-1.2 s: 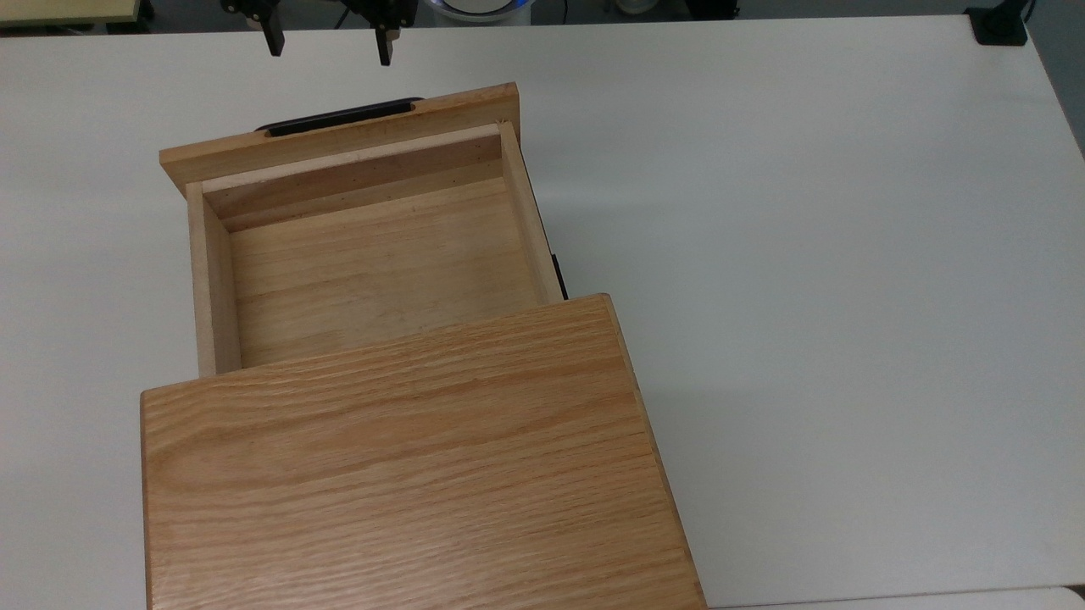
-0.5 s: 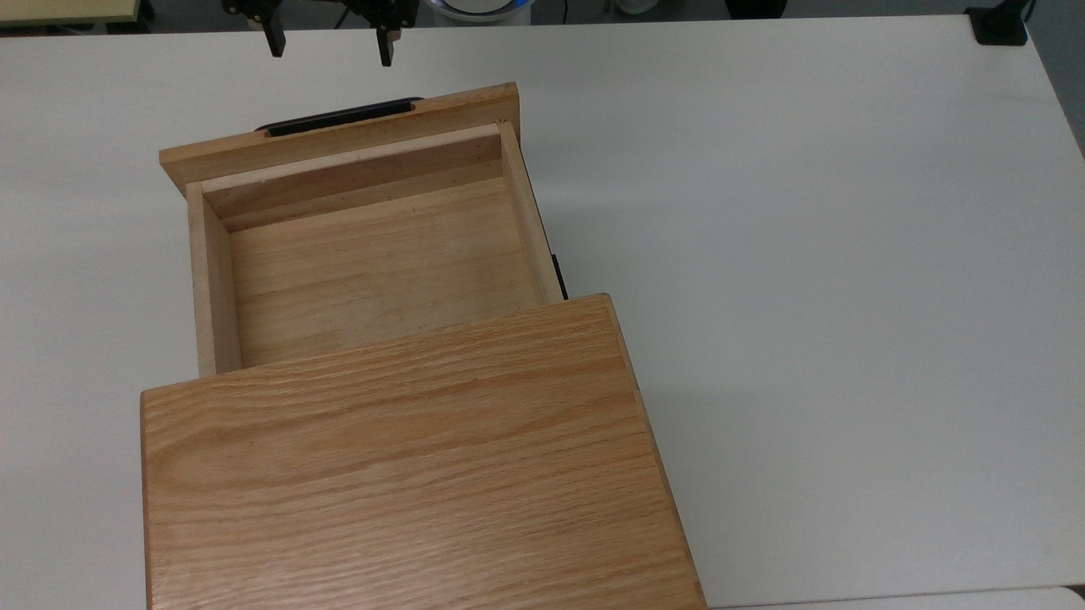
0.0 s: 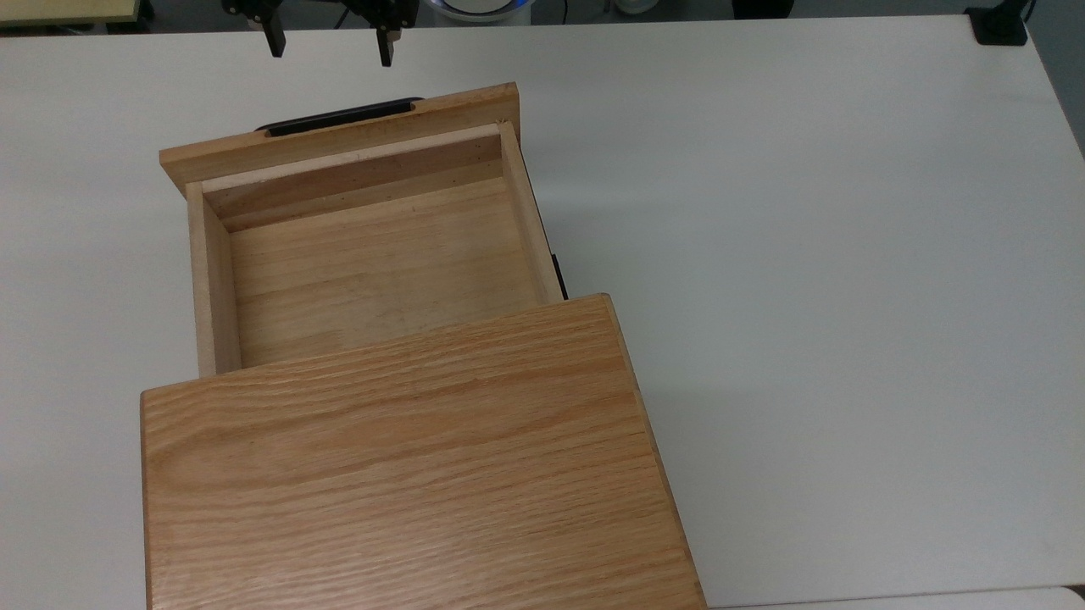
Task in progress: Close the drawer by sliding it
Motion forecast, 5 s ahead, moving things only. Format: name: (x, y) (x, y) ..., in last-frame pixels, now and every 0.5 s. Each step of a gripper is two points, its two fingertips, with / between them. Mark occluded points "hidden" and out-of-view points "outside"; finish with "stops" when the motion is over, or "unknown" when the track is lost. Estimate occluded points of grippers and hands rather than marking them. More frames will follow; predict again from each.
wooden drawer with black handle: (364, 242) (364, 242) (364, 242) (364, 242) (364, 242) (368, 259) (377, 308) (390, 390) (400, 450) (404, 473) (404, 473)
gripper: (285, 49)/(384, 57) (284, 61)/(382, 54) (308, 70)/(349, 65) (335, 74)/(336, 74) (339, 97)/(340, 97) (339, 130)/(339, 130) (353, 183)/(354, 183) (386, 261)/(386, 261) (387, 326)/(388, 326) (380, 327)/(380, 327) (384, 201)/(385, 201)

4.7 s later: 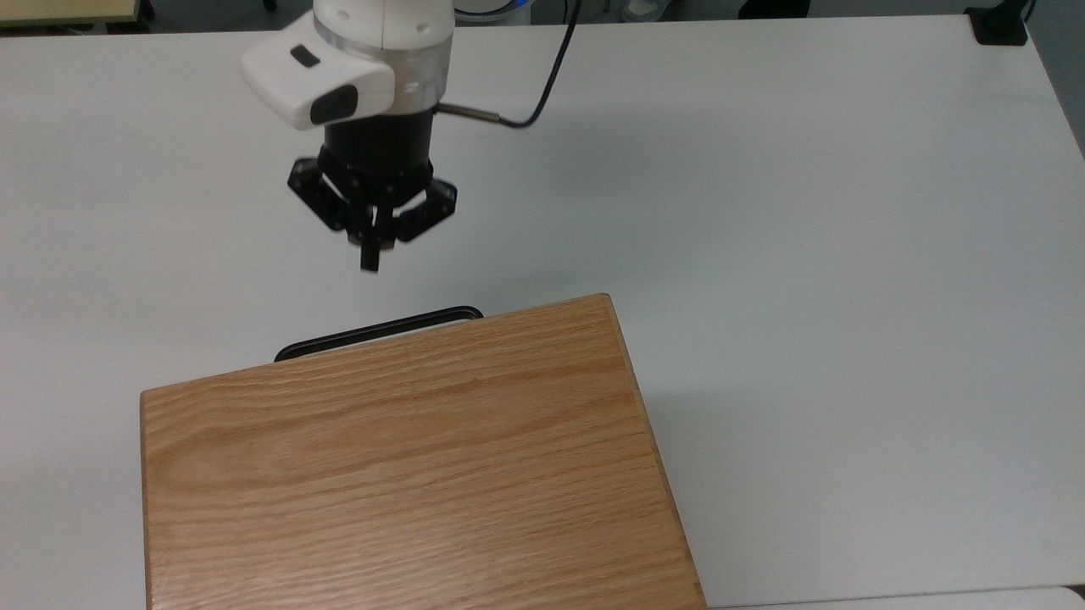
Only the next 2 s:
gripper: (371, 270)/(371, 270) (390, 119)/(391, 119) (402, 30)/(403, 30) (358, 32)/(387, 32) (321, 22)/(417, 21)

